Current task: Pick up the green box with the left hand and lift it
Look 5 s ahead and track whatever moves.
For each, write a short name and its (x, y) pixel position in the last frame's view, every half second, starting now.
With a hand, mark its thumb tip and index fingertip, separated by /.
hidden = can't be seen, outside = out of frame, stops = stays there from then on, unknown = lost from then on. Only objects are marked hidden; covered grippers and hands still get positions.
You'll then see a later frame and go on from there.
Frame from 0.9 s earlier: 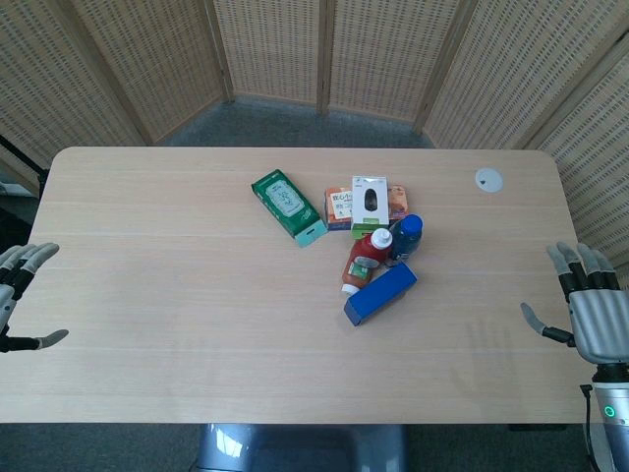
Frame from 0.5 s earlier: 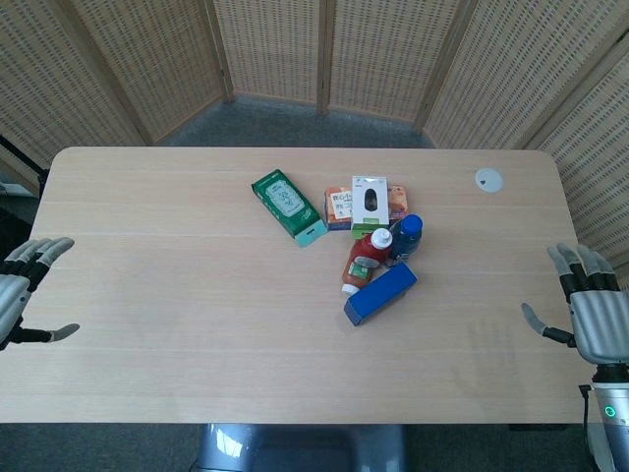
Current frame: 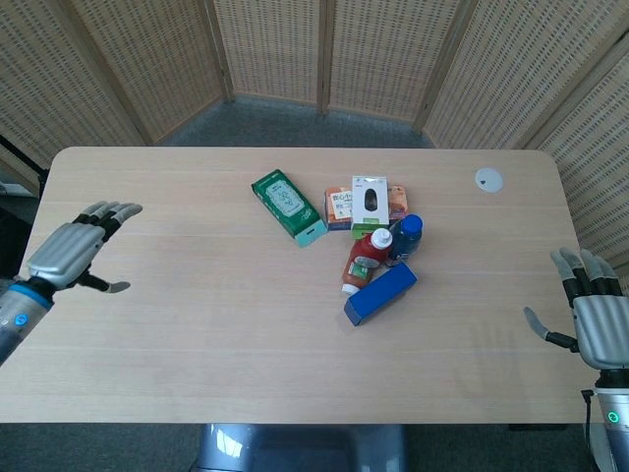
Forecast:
green box: (289, 207) (289, 207) (289, 207) (289, 207) (289, 207) (289, 207) (289, 207) (289, 211) (282, 234) (278, 248) (278, 248)
left robot hand: (130, 284)/(142, 207) (219, 245)/(230, 179) (259, 248)/(269, 190) (281, 256)/(292, 201) (281, 264)/(293, 209) (267, 276)/(279, 229) (283, 269)/(294, 217) (285, 271)/(299, 217) (271, 293)/(289, 239) (241, 309)/(261, 249) (238, 272)/(278, 222)
right robot hand: (526, 308)/(551, 252) (547, 314)/(578, 258) (571, 319)/(607, 266) (587, 325)/(624, 275) (587, 326)/(627, 275) (578, 324)/(615, 271) (589, 329)/(625, 279) (587, 329)/(624, 279) (581, 327)/(619, 276) (575, 324)/(610, 270) (593, 330)/(627, 280)

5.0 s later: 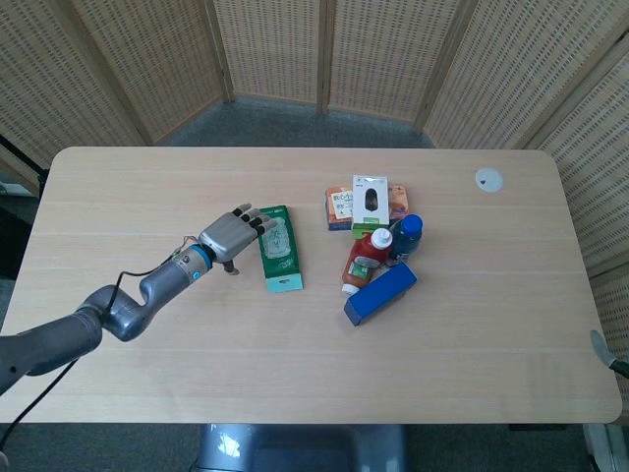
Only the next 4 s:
green box: (278, 248) (279, 248) (279, 249) (279, 248) (279, 248) (276, 250) (277, 235) (259, 199) (229, 176)
left robot hand: (238, 272)/(278, 222) (270, 269)/(314, 231) (268, 270)/(307, 232) (263, 270)/(300, 230) (265, 270)/(306, 232) (268, 269)/(301, 238) (268, 257)/(296, 222) (251, 229)/(278, 183) (223, 213)/(248, 158)
right robot hand: (593, 330)/(627, 280) (613, 335)/(627, 289) (614, 336)/(627, 290) (609, 334)/(627, 287) (614, 335)/(627, 289) (618, 337)/(627, 291) (608, 334)/(627, 286) (591, 332)/(624, 280) (582, 335)/(619, 281)

